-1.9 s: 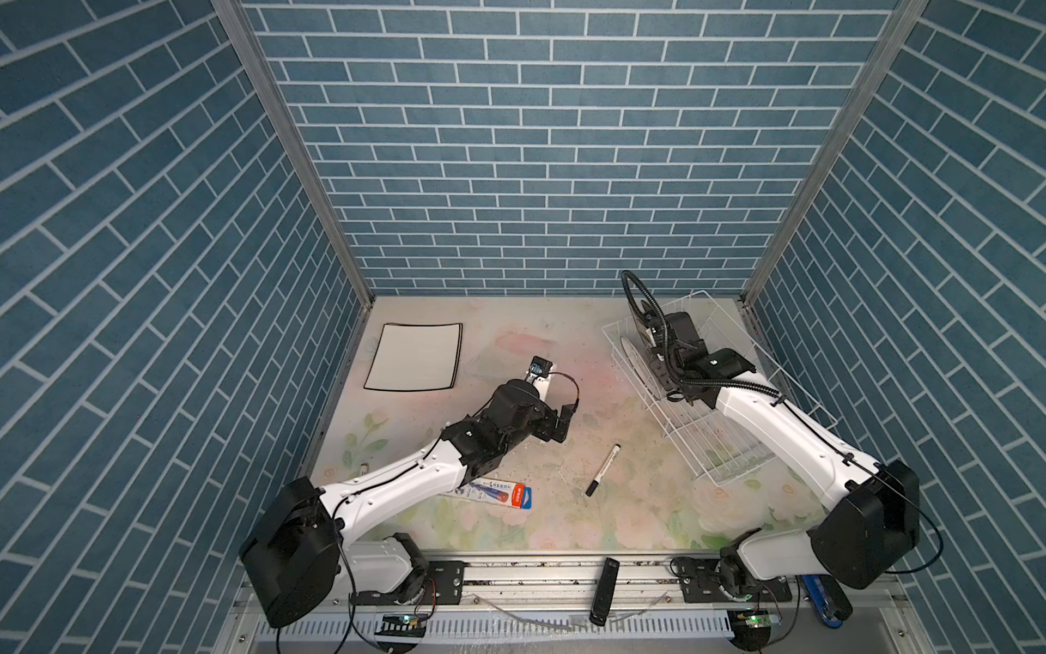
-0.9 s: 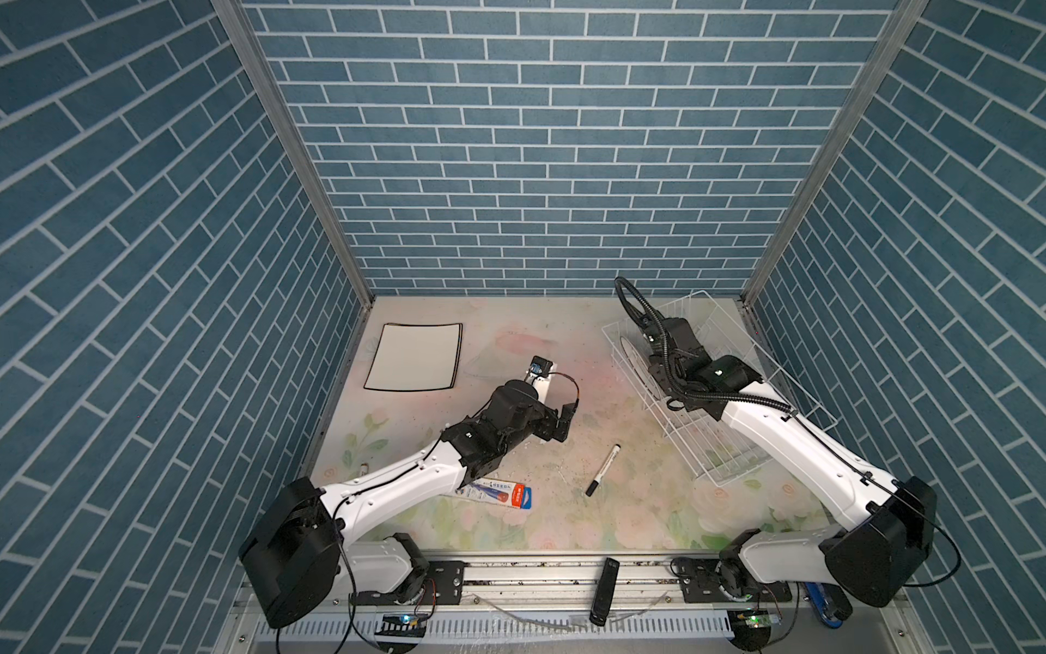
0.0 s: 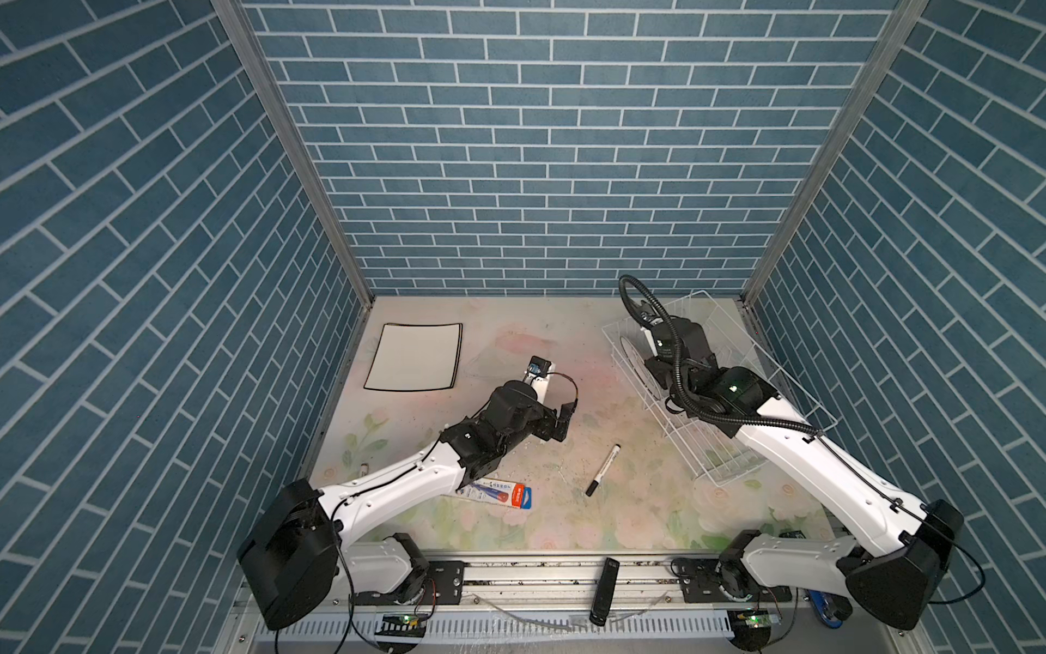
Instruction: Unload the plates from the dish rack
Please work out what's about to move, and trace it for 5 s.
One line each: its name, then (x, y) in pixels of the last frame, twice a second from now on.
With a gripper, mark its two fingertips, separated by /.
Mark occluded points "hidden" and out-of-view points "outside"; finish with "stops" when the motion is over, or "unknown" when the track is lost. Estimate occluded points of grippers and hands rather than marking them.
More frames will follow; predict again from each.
floral square plate: hidden hidden hidden hidden hidden hidden (621, 344) (583, 353) (578, 355) (578, 359) (570, 365)
robot's left gripper: (536, 388)/(575, 406) (535, 387)/(574, 404) (529, 385)/(570, 398) (523, 386)/(562, 392) (523, 384)/(561, 388) (511, 382)/(546, 381) (490, 377)/(521, 370) (498, 370)/(523, 373) (516, 375)/(530, 378) (517, 368)/(530, 369) (518, 382)/(534, 379)
robot's right gripper: (670, 341)/(675, 337) (667, 337)/(673, 334) (661, 339)/(666, 336) (656, 340)/(661, 337) (652, 330)/(657, 326) (646, 324)/(652, 320) (614, 312)/(619, 307) (566, 318)/(571, 314) (569, 322)/(574, 318) (582, 321)/(587, 318) (578, 329)/(582, 328)

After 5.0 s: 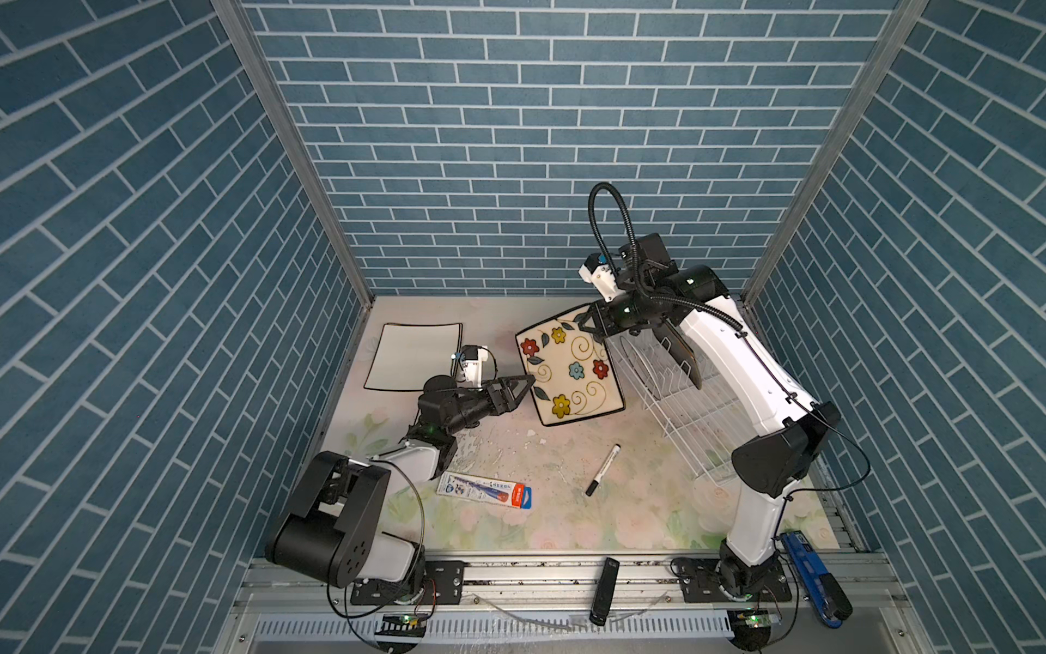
floral square plate: (570, 365) (562, 374) (564, 371) (557, 378) (559, 368) (563, 368) (557, 368) (531, 360) (472, 348) (436, 365) (416, 365)
robot's left gripper: (517, 381)/(534, 379) (519, 380)/(535, 379) (521, 383)/(536, 381) (526, 383)/(537, 381) (529, 370)/(533, 369) (533, 369)/(535, 369) (526, 369)/(527, 368) (504, 365)/(506, 363) (455, 362)/(456, 359) (428, 382)/(429, 378) (409, 385)/(410, 380)
robot's right gripper: (579, 327)/(583, 325) (580, 334)/(583, 334) (586, 331)/(588, 332) (584, 338)/(585, 339) (588, 329)/(589, 329) (591, 325)/(593, 327) (598, 317)/(603, 323) (611, 309)/(618, 317) (627, 320)/(643, 329) (643, 336)/(664, 345) (639, 342)/(660, 353)

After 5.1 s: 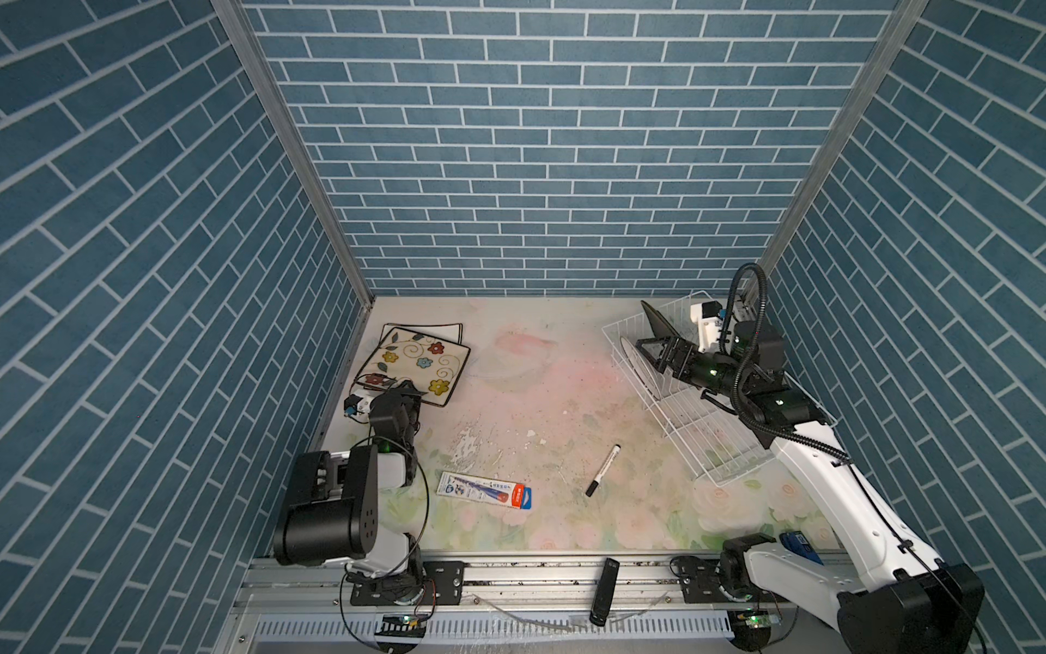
robot's left gripper: (407, 385)/(408, 381) (402, 375)/(402, 371) (400, 373)/(399, 369) (400, 373)/(400, 369) (402, 374)/(401, 370) (402, 374)/(402, 370) (403, 374)/(402, 370) (404, 374)/(402, 366) (407, 373)/(404, 356) (412, 382)/(410, 357) (412, 382)/(410, 348)

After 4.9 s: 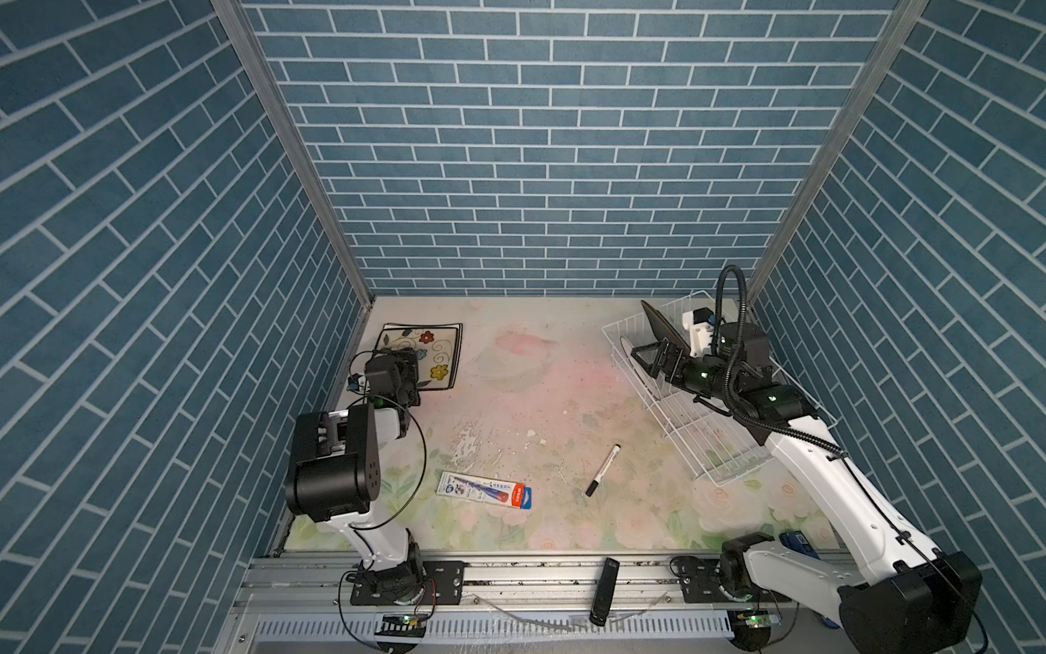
robot's left gripper: (412, 383)/(410, 349) (413, 380)/(413, 345) (414, 383)/(415, 347) (413, 385)/(416, 349) (412, 387)/(414, 351) (410, 391)/(413, 354) (409, 393)/(413, 355) (413, 367)/(433, 337) (441, 389)/(472, 374) (472, 389)/(500, 382) (509, 390)/(539, 397)
robot's right gripper: (633, 352)/(658, 364) (634, 352)/(659, 363) (634, 351)/(660, 363) (634, 351)/(660, 363) (637, 352)/(662, 363) (638, 354)/(664, 365) (645, 362)/(671, 372) (655, 390)/(687, 396) (676, 414)/(716, 411) (673, 399)/(713, 388) (671, 374)/(710, 356)

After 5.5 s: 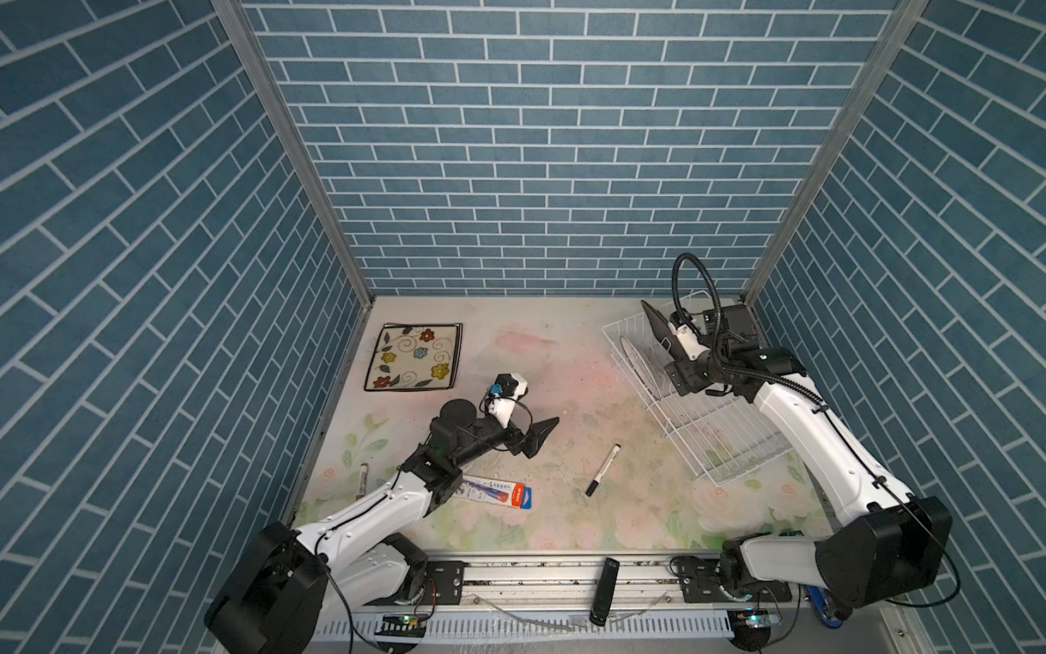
robot's left gripper: (530, 392)/(559, 421) (566, 398)/(590, 436) (582, 389)/(606, 427) (589, 385)/(613, 423) (588, 385)/(612, 422) (583, 383)/(609, 419) (578, 382)/(605, 418) (577, 384)/(604, 419) (576, 385)/(602, 420) (569, 383)/(598, 417) (565, 382)/(595, 415)
robot's right gripper: (671, 374)/(706, 354) (674, 366)/(703, 347) (674, 364)/(698, 349) (678, 365)/(695, 354) (682, 363)/(694, 355) (685, 360)/(693, 355) (691, 355)/(697, 352) stops

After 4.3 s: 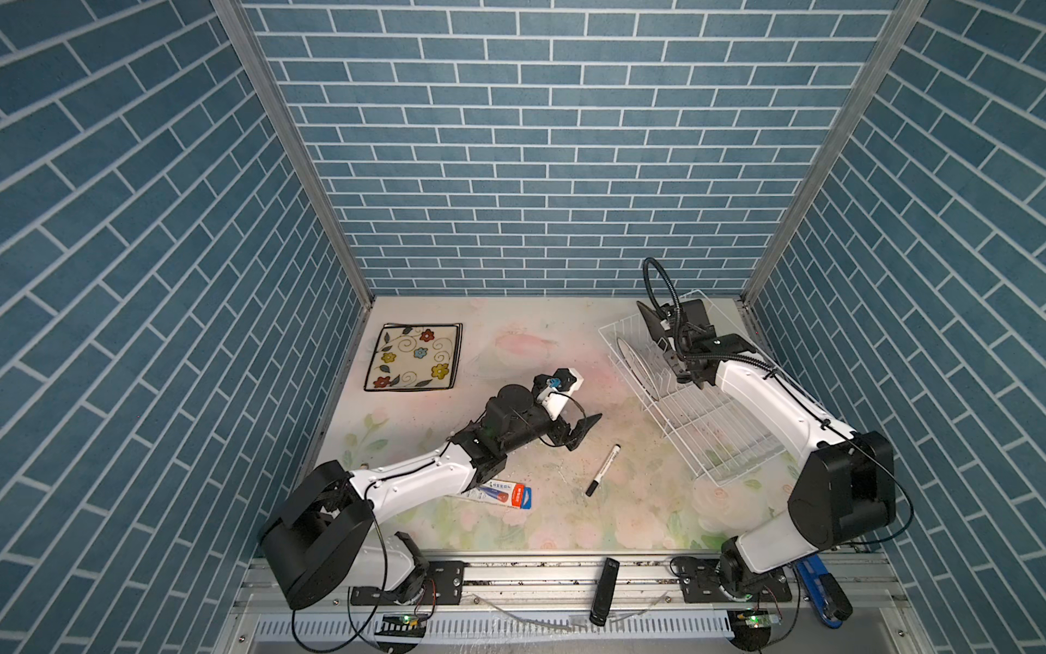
dark square plate: (668, 343) (670, 344) (673, 346) (679, 349) (683, 351) (688, 357) (690, 374) (688, 374) (686, 374) (657, 379) (605, 384)
robot's left gripper: (572, 383)/(601, 416) (566, 382)/(596, 415) (563, 383)/(594, 414) (560, 382)/(593, 410) (560, 378)/(595, 403) (563, 381)/(597, 404) (564, 377)/(597, 400) (563, 377)/(596, 400) (562, 376)/(593, 395) (561, 377)/(591, 394) (536, 369)/(565, 378)
robot's right gripper: (689, 353)/(694, 350) (688, 349)/(693, 347) (689, 344)/(694, 342) (691, 339)/(696, 337) (698, 338)/(704, 335) (703, 343)/(708, 341) (700, 353)/(705, 350) (707, 349)/(712, 346) (702, 348)/(708, 346) (676, 350)/(681, 348) (622, 354)/(626, 353)

